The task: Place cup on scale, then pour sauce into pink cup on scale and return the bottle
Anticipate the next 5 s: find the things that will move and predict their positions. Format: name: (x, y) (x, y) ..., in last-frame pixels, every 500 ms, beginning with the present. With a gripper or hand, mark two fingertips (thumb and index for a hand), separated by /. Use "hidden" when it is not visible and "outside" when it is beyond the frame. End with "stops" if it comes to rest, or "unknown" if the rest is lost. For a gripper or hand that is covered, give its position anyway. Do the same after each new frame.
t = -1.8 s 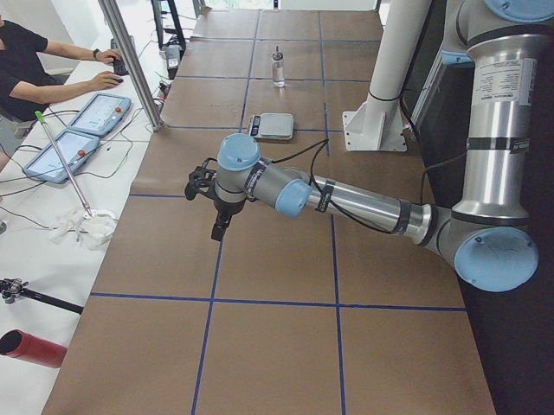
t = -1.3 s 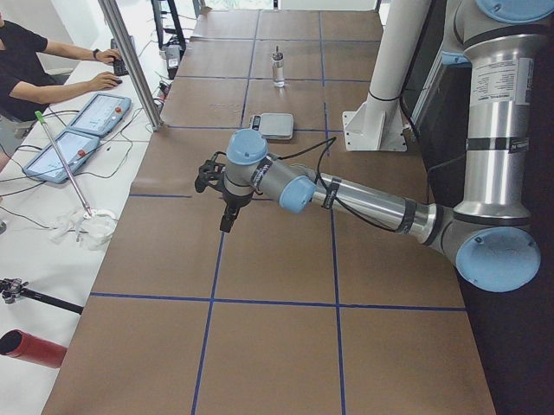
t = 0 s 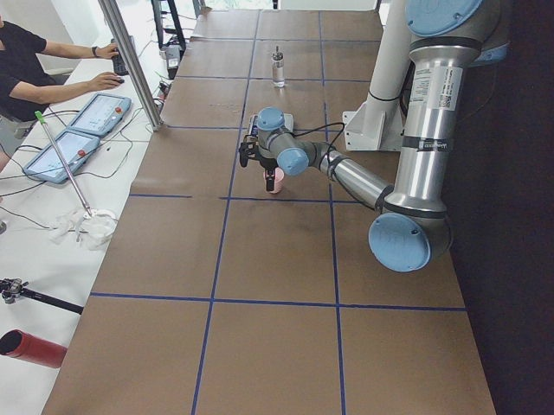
pink cup: (274, 181) (274, 181) (274, 167) (274, 143) (274, 120) (277, 112) stops
hand (person's right) on the left: (115, 76)/(124, 80) (115, 76)/(124, 80) (115, 76)/(124, 80) (115, 76)/(124, 80) (115, 76)/(124, 80) (105, 71)/(114, 74) (69, 54)/(80, 54) outside outside outside outside
hand (person's left) on the right: (117, 54)/(119, 48) (116, 53)/(119, 46) (112, 52)/(116, 47) (107, 53)/(112, 48) (101, 53)/(107, 50) (81, 61)/(86, 59) outside outside outside outside outside
robot's left gripper: (271, 190)/(271, 171) (276, 193)/(276, 176) (278, 185)/(278, 182) (275, 148)/(275, 148) (278, 123)/(278, 122) (283, 116)/(283, 115) (281, 116)/(281, 115) (281, 117)/(280, 117) (282, 119)/(280, 115) (288, 112)/(283, 96) (283, 115)/(280, 98)
robot's right gripper: (278, 10)/(277, 4) (278, 10)/(277, 4) (278, 10)/(277, 4) (278, 10)/(277, 4) (278, 11)/(277, 4) (278, 11)/(278, 5) (279, 11)/(279, 5) (280, 11)/(279, 5) (280, 11)/(279, 5) (280, 14)/(279, 9) (286, 20)/(285, 16)

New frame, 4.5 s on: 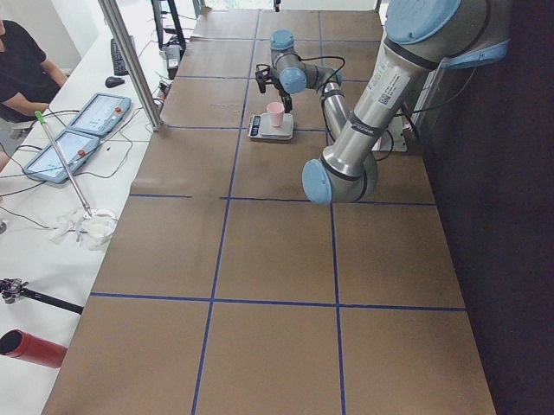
robot's left gripper: (287, 113)/(283, 97) (284, 114)/(280, 97) (272, 121)/(270, 103) (250, 143)/(255, 127) (239, 164)/(247, 149) (238, 168)/(247, 152) stops
robot's right gripper: (280, 14)/(278, 9) (285, 19)/(284, 15) (295, 35)/(296, 30) (300, 55)/(301, 47) (294, 65)/(296, 55) (287, 71)/(290, 62) (284, 71)/(287, 61) (284, 75)/(286, 65) stops

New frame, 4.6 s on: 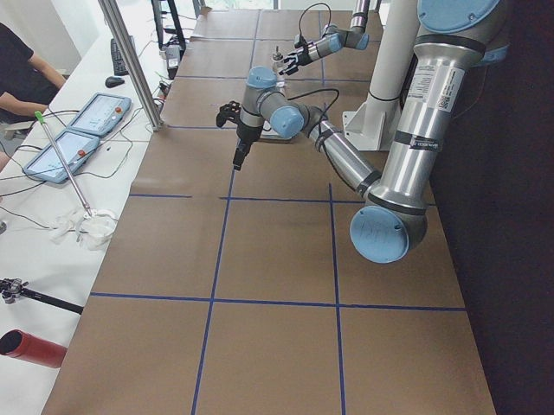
robot's right gripper: (281, 74)/(283, 64) (280, 74)/(281, 64) (278, 75)/(280, 65) (276, 75)/(278, 65) (274, 74)/(276, 67) (273, 73)/(272, 66) (274, 79)/(273, 70) (275, 87)/(274, 77) (276, 88)/(273, 76) (274, 85)/(271, 71) (269, 84)/(266, 70)

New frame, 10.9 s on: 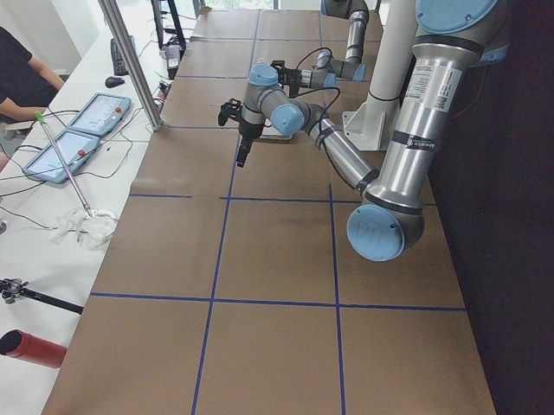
clear glass sauce bottle: (268, 75) (272, 77) (275, 77) (278, 78) (281, 69) stops
robot's right gripper: (263, 81)/(263, 69) (265, 87)/(264, 73) (265, 90)/(265, 77) (270, 86)/(269, 77) (273, 76)/(273, 69) (276, 70)/(275, 63) stops

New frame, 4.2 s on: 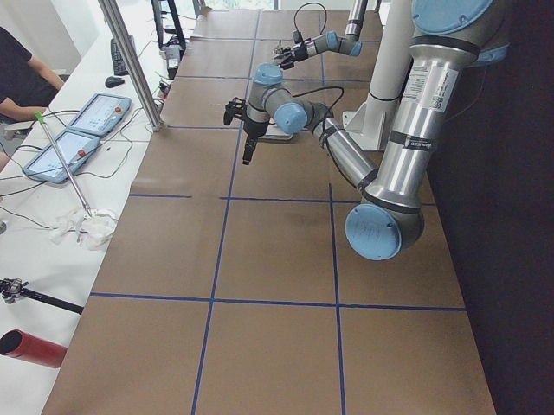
robot's right gripper: (275, 69)/(275, 62) (277, 70)/(276, 63) (279, 72)/(278, 65) (281, 72)/(279, 62) (282, 72)/(280, 62) (284, 73)/(282, 63) (288, 75)/(286, 64) (295, 74)/(293, 65) (304, 69)/(300, 60) (306, 60)/(303, 51) (296, 54)/(293, 46)

